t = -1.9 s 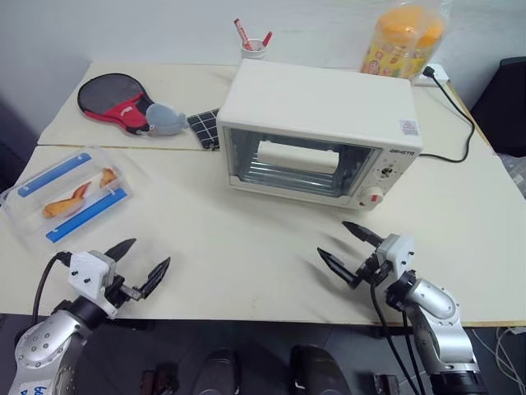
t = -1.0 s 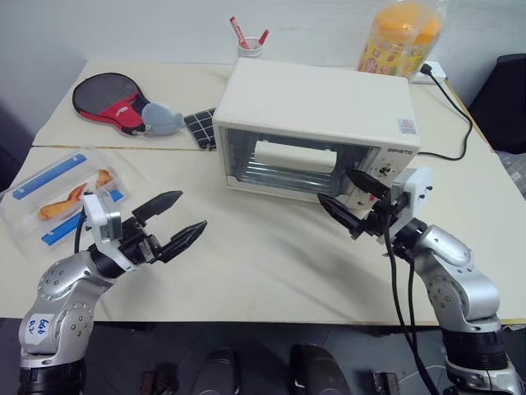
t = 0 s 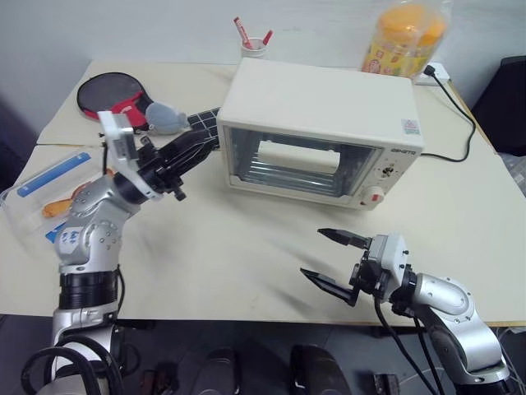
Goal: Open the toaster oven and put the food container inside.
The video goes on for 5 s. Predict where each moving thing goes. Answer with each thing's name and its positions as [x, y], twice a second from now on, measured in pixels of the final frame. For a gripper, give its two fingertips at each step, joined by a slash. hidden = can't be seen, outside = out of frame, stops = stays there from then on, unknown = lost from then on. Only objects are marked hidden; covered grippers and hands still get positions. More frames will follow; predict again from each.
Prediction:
clear food container with blue clips: [68, 197] [68, 197] [68, 197] [68, 197] [73, 196] [74, 195] [68, 197] [71, 196] [61, 200] [57, 202] [53, 203]
glass toaster oven door with white handle: [297, 165] [297, 165] [297, 165] [293, 192] [291, 213] [286, 229] [282, 230] [284, 230] [279, 230] [276, 230] [274, 230]
left gripper: [209, 131]/[216, 138] [196, 161]/[209, 177] [202, 174]/[219, 197] [213, 159]/[220, 168] [232, 179]/[233, 182] [201, 209]/[210, 215] [103, 216]/[135, 228] [0, 276]/[12, 284] outside outside [18, 224]/[19, 228]
right gripper: [317, 230]/[300, 268] [338, 185]/[310, 216] [332, 170]/[304, 202] [321, 207]/[299, 245] [342, 241]/[319, 277] [366, 251]/[341, 287] [332, 209]/[312, 252] [302, 211]/[288, 258] [302, 213]/[291, 262] [303, 215]/[291, 262] [304, 217]/[290, 263]

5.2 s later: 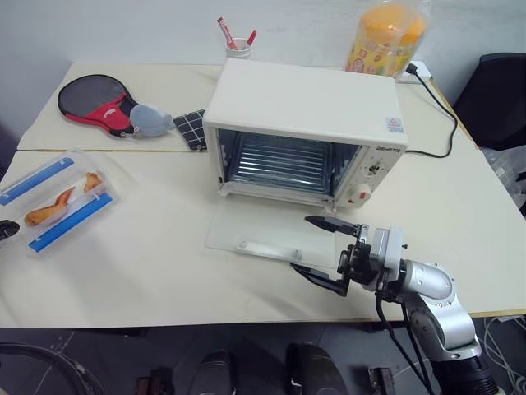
clear food container with blue clips: [51, 204] [80, 210] [195, 227] [270, 207] [273, 209] [276, 211] [284, 209] [290, 187] [296, 169] [297, 162] [289, 160]
glass toaster oven door with white handle: [273, 230] [274, 230] [279, 230] [282, 230] [280, 230] [278, 230] [283, 230] [284, 230] [284, 230] [283, 230] [277, 227]
left gripper: [18, 224]/[19, 228] [39, 213]/[39, 217] [152, 204]/[152, 207] [222, 187]/[222, 190] [213, 189]/[214, 193] [204, 191]/[205, 195] [217, 231]/[219, 236] [251, 218]/[251, 221] [258, 198]/[258, 200] [238, 194]/[240, 199] [185, 219]/[191, 238]
right gripper: [304, 218]/[290, 263] [313, 221]/[298, 265] [350, 234]/[331, 274] [364, 235]/[338, 273] [363, 237]/[339, 274] [362, 239]/[340, 274] [312, 264]/[308, 273] [314, 232]/[314, 235] [333, 210]/[332, 212] [343, 216]/[343, 218] [359, 248]/[358, 250]

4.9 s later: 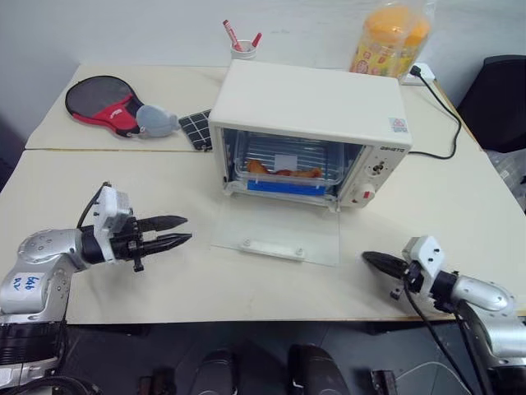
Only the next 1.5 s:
glass toaster oven door with white handle: [277, 230] [278, 218] [293, 165] [293, 165]
left gripper: [187, 220]/[192, 235] [173, 215]/[186, 247] [185, 197]/[200, 228] [182, 233]/[197, 267]
right gripper: [362, 253]/[362, 255] [343, 230]/[342, 232] [348, 170]/[347, 174] [353, 232]/[340, 265]

